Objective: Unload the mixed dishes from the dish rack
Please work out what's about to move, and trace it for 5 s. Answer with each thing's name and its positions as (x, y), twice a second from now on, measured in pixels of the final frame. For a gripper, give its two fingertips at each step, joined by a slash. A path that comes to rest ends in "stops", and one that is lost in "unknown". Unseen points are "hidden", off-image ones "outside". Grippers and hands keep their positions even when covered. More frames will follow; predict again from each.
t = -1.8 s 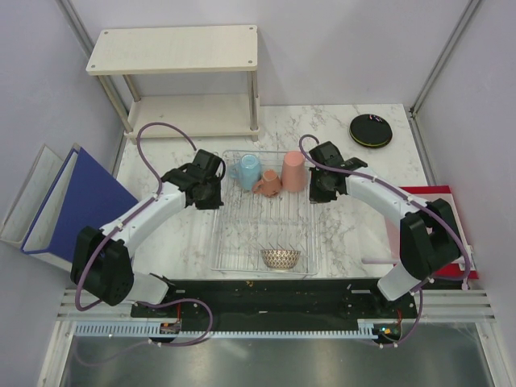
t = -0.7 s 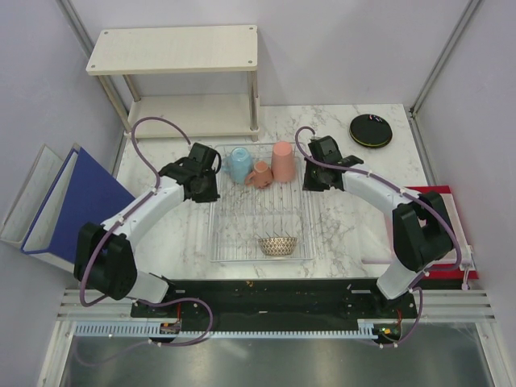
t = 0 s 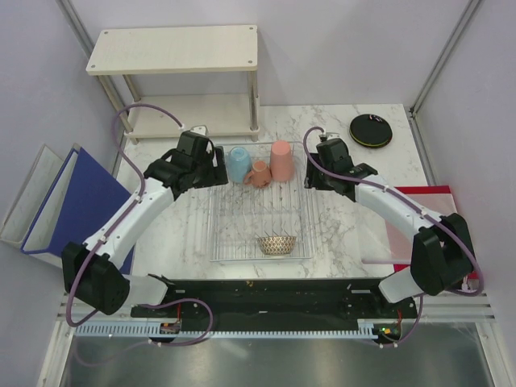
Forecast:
tall pink tumbler: (283, 161) (289, 163) (293, 164) (293, 164) (293, 164) (293, 164) (293, 164) (294, 150) (284, 152) (262, 172) (249, 168)
robot's left gripper: (202, 181)/(226, 178) (213, 175)/(233, 173) (216, 173)/(235, 172) (236, 165)/(255, 164) (222, 176)/(241, 173) (215, 189)/(234, 186) (214, 192)/(233, 189) (215, 190)/(233, 187) (242, 185)/(253, 186) (252, 181)/(257, 185) (254, 182)/(255, 182)
robot's right gripper: (306, 182)/(322, 183) (326, 180)/(354, 185) (325, 181)/(352, 187) (317, 181)/(341, 184) (283, 154)/(309, 154) (282, 156)/(308, 153) (284, 157)/(305, 155) (285, 136)/(307, 135) (289, 151)/(296, 158) (271, 162)/(269, 165) (264, 173)/(268, 175)

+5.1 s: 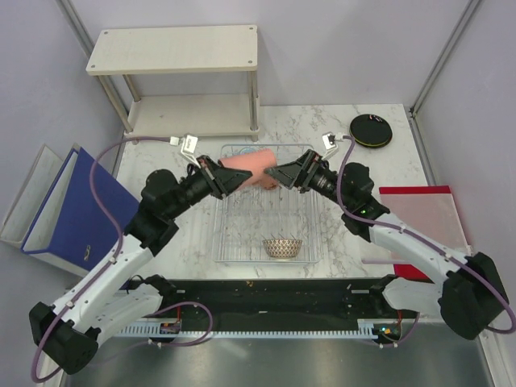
tall pink tumbler: (248, 166) (199, 131) (184, 147) (183, 158) stops
robot's left gripper: (250, 172)/(250, 172) (203, 119)/(204, 119) (193, 146)/(194, 146) (195, 158)/(196, 158) (189, 156)/(199, 152) (183, 131)/(206, 119) (209, 180)/(233, 177) (203, 185)/(227, 182) (206, 187)/(229, 184) stops
robot's right gripper: (267, 170)/(277, 172) (305, 170)/(331, 176) (312, 182)/(339, 187) (309, 188)/(336, 192) (306, 189)/(333, 193) (303, 189)/(329, 192) (273, 174)/(298, 171) (256, 178)/(280, 171) (258, 176)/(280, 168) (267, 174)/(282, 170) (269, 171)/(295, 165)

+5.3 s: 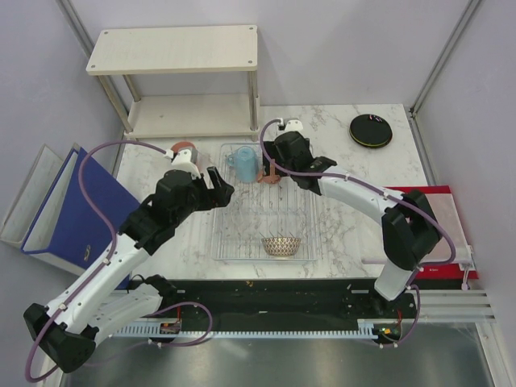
small salmon mug: (270, 171) (269, 170) (269, 170) (273, 168) (280, 167) (278, 173) (272, 173) (263, 178) (263, 173) (255, 173) (247, 172)
robot's left gripper: (209, 191)/(232, 188) (208, 193)/(231, 191) (209, 194)/(232, 191) (209, 194)/(232, 191) (214, 187)/(238, 183) (235, 173)/(241, 171) (250, 178)/(252, 176) (252, 179)/(255, 177) (249, 179)/(252, 178) (253, 179)/(253, 179) (247, 168)/(247, 168)
robot's right gripper: (267, 165)/(293, 162) (257, 160)/(282, 160) (263, 163)/(283, 163) (269, 165)/(286, 164) (281, 152)/(297, 154) (284, 159)/(286, 165) (276, 165)/(275, 173) (268, 169)/(268, 176) (268, 166)/(267, 168) (262, 177)/(261, 178) (268, 169)/(282, 169)

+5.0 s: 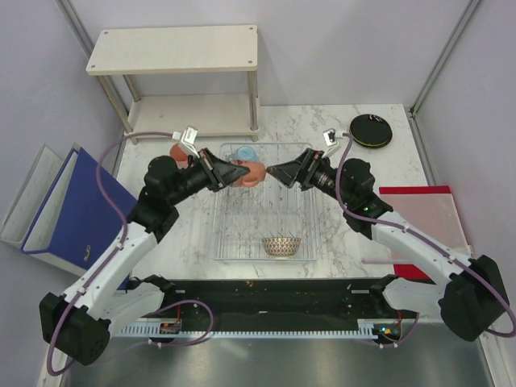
small salmon mug: (248, 173) (192, 150) (166, 172) (170, 182) (172, 187) (173, 189) (173, 189) hidden hidden hidden hidden
robot's left gripper: (247, 168)/(247, 168) (187, 149)/(187, 149) (170, 166)/(170, 165) (177, 179)/(177, 179) (178, 184)/(179, 183) (168, 179)/(183, 171) (164, 157)/(185, 146) (186, 188)/(207, 183) (188, 189)/(209, 184) (190, 191)/(210, 186) (192, 194)/(212, 189)
robot's right gripper: (268, 169)/(282, 168) (300, 182)/(325, 184) (304, 190)/(330, 191) (303, 192)/(329, 192) (303, 193)/(328, 193) (301, 195)/(327, 194) (287, 188)/(312, 187) (248, 165)/(271, 157) (238, 162)/(260, 152) (234, 166)/(253, 156) (238, 171)/(258, 162)

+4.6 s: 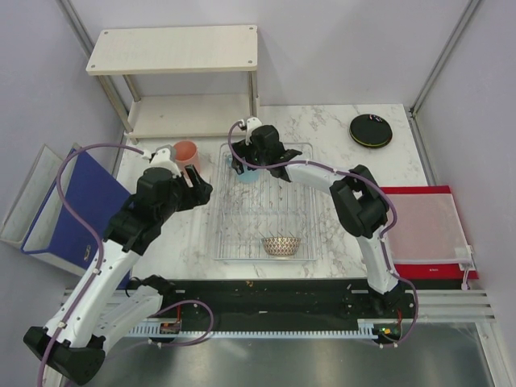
light blue mug: (245, 164) (253, 165) (269, 164) (275, 171) (264, 183) (264, 176) (263, 174) (259, 180) (256, 185) (237, 172) (201, 173)
robot's left gripper: (190, 191)/(210, 187) (192, 193)/(213, 189) (201, 187)/(220, 183) (235, 186)/(243, 186) (249, 188)/(256, 188) (251, 188)/(256, 189) (250, 189)/(256, 190) (252, 189)/(255, 190) (255, 190)/(255, 190) (255, 181)/(255, 181) (209, 186)/(210, 186)
robot's right gripper: (234, 165)/(253, 156) (240, 173)/(260, 164) (256, 156)/(277, 150) (282, 164)/(283, 177) (266, 173)/(265, 186) (263, 174)/(263, 183) (265, 171)/(263, 172) (259, 176)/(259, 177) (255, 181)/(254, 182) (259, 174)/(272, 170) (301, 176)/(327, 177)

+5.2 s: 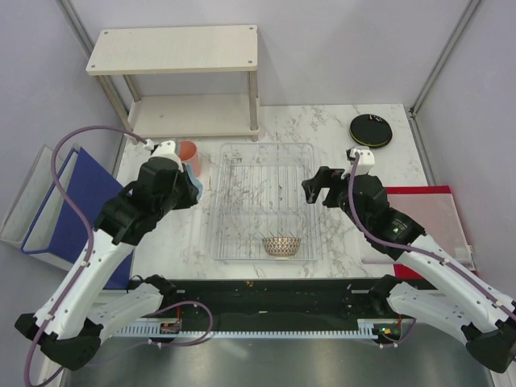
light blue mug: (185, 184) (190, 201) (193, 207) (193, 207) (193, 207) (193, 207) hidden (193, 202) stops
robot's left gripper: (195, 190)/(197, 190) (198, 208)/(200, 208) (204, 207)/(205, 207) (198, 207)/(210, 206) (188, 193)/(207, 190) (223, 185)/(238, 188) (268, 232)/(274, 247) (280, 230)/(283, 245) (284, 236)/(284, 243) (285, 244)/(285, 248) (285, 248)/(285, 250)
robot's right gripper: (304, 182)/(332, 182) (306, 187)/(334, 186) (307, 188)/(334, 187) (306, 189)/(333, 188) (305, 189)/(332, 188) (304, 193)/(331, 192) (309, 189)/(336, 187) (310, 190)/(338, 188) stops

